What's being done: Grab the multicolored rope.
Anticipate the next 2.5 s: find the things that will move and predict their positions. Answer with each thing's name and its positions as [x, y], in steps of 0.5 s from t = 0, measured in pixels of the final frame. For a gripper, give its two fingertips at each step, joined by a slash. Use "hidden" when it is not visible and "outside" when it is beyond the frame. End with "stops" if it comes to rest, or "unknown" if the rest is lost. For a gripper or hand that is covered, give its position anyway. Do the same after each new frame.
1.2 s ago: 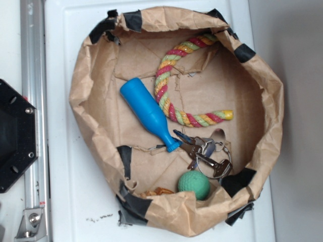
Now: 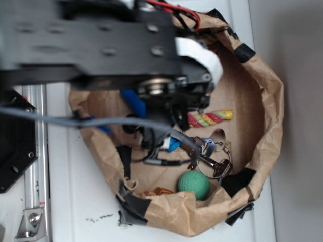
multicolored rope: [185, 85] [186, 84] [191, 84] [189, 81] [180, 74] [167, 67]
blue plastic bottle: [147, 111] [146, 110] [131, 106] [117, 102] stops
green dimpled ball: [194, 186] [194, 185] [194, 184] [189, 177] [180, 166] [182, 168]
bunch of keys: [206, 153] [208, 152] [210, 151] stops
black robot gripper: [144, 103]/[184, 71] [170, 117]/[208, 79] [182, 127]/[221, 86] [179, 118]/[207, 88] [173, 102]/[187, 88] [159, 99]/[174, 85]

